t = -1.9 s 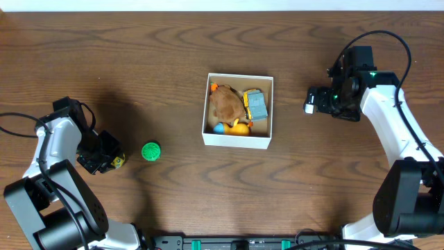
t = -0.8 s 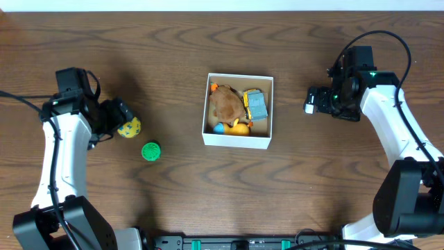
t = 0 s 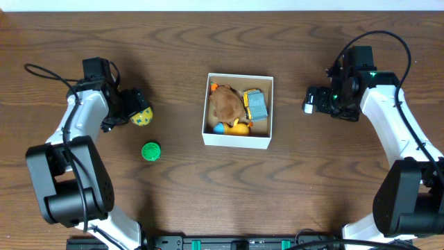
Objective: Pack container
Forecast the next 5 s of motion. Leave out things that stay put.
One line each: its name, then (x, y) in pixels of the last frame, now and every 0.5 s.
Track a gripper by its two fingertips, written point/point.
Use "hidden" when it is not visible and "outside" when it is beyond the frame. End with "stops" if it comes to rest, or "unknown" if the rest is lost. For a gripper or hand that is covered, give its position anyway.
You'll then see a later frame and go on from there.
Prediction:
yellow ball with blue markings: (142, 115) (146, 115) (148, 122) (151, 132) (152, 138) (153, 133) (180, 115) (208, 108) (213, 114) (216, 118) (217, 120)
robot's left gripper: (116, 121)/(143, 106) (125, 118)/(153, 105) (129, 120)/(153, 109) (140, 131)/(162, 123) (145, 135)/(157, 131) (145, 131)/(156, 127) (170, 101)/(182, 100) (216, 96)/(227, 99) (209, 101)/(240, 110) (139, 92)/(176, 85) (167, 91)/(176, 90)

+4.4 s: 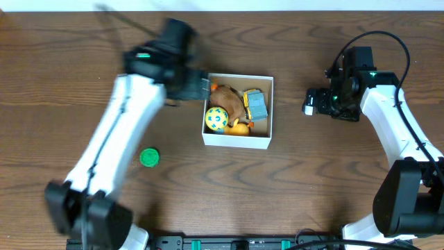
robot's left gripper: (162, 90)/(198, 89) (150, 95)/(171, 92) (205, 98)/(206, 98) (218, 116)/(219, 116) (224, 122)/(224, 122) (177, 92)/(213, 98) (140, 104)/(170, 99) (203, 100)/(204, 100) (217, 119)/(218, 119) (222, 124)/(223, 124) (221, 125)/(221, 125)

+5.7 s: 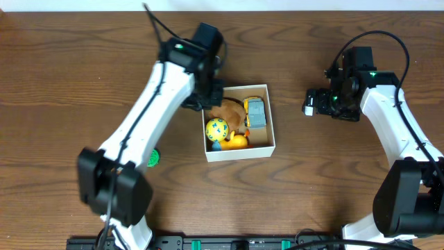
round green ridged toy: (149, 158) (149, 158) (149, 158) (149, 158) (149, 158) (151, 157) (154, 157) (155, 157) hidden hidden (246, 135)
robot's left gripper: (206, 105)/(207, 105) (125, 114)/(157, 100) (130, 146)/(158, 130) (139, 160)/(165, 144) (140, 164)/(167, 149) (145, 161)/(161, 151) (147, 160)/(159, 152) (158, 131)/(171, 125) (231, 110)/(246, 111) (236, 121)/(251, 125) (231, 119)/(253, 124)

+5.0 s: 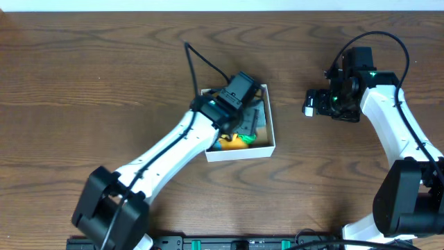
yellow ball with blue markings: hidden (216, 129) (216, 129) (204, 130) (203, 130) (203, 130) (204, 129) (206, 128) stops
round green ridged toy: (246, 135) (246, 135) (246, 135) (236, 135) stops
white cardboard box: (238, 123) (238, 123) (238, 123) (225, 123) (223, 123) (223, 123) (225, 123) stops
brown plush animal: hidden (226, 114) (226, 114) (214, 114) (212, 115) (212, 115) (214, 114) (218, 113) stops
grey and yellow toy truck: (255, 112) (255, 112) (255, 112) (242, 112) (240, 112) (240, 112) (242, 112) (246, 113) stops
orange and blue toy duck: (231, 142) (231, 142) (231, 142) (220, 144) stops
robot's left gripper: (230, 118)/(252, 123) (143, 98)/(168, 90) (109, 110)/(133, 95) (108, 111)/(133, 96) (109, 112)/(133, 97) (141, 101)/(141, 101) (186, 99)/(186, 99) (191, 95)/(191, 95) (160, 92)/(184, 85) (123, 91)/(151, 78) (120, 80)/(155, 73)
robot's right gripper: (304, 109)/(335, 115) (312, 113)/(314, 113) (277, 122)/(279, 122) (257, 117)/(262, 116) (284, 106)/(293, 106) (310, 100)/(317, 100) (311, 102)/(318, 102) (310, 102)/(319, 102) (296, 79)/(329, 81) (299, 51)/(332, 54) (318, 53)/(356, 61)

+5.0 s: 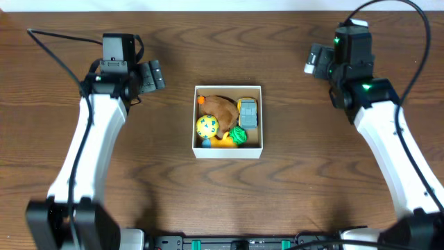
robot's left gripper: (120, 81)/(154, 73) (113, 91)/(154, 84) (108, 120)/(150, 116) (110, 124)/(152, 120) (110, 124)/(152, 120) (110, 125)/(151, 122) (111, 128)/(152, 124) (111, 131)/(152, 127) stops
robot's right gripper: (317, 51)/(354, 59) (311, 84)/(353, 92) (306, 128)/(347, 134) (325, 111)/(364, 125) (400, 105)/(433, 133) (390, 100)/(428, 120) (363, 103)/(405, 108) (363, 121)/(405, 128) (348, 150)/(386, 157) (348, 141)/(388, 146) (332, 133)/(372, 130)

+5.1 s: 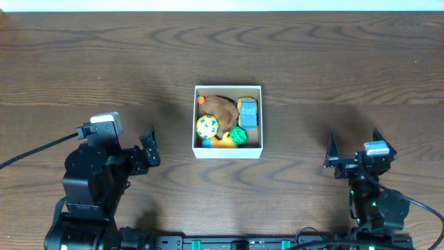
robot's left gripper: (111, 131)/(152, 127) (111, 131)/(152, 127) (111, 131)/(152, 127) (111, 131)/(152, 127) (111, 131)/(152, 127) (111, 131)/(152, 127) (111, 131)/(152, 127) (111, 131)/(152, 127) (111, 131)/(152, 127) (113, 154)/(152, 152) (120, 155)/(157, 156)
robot's right gripper: (332, 133)/(373, 129) (339, 133)/(381, 134) (330, 140)/(368, 140) (326, 143)/(362, 143) (326, 143)/(363, 143) (327, 140)/(365, 138) stops

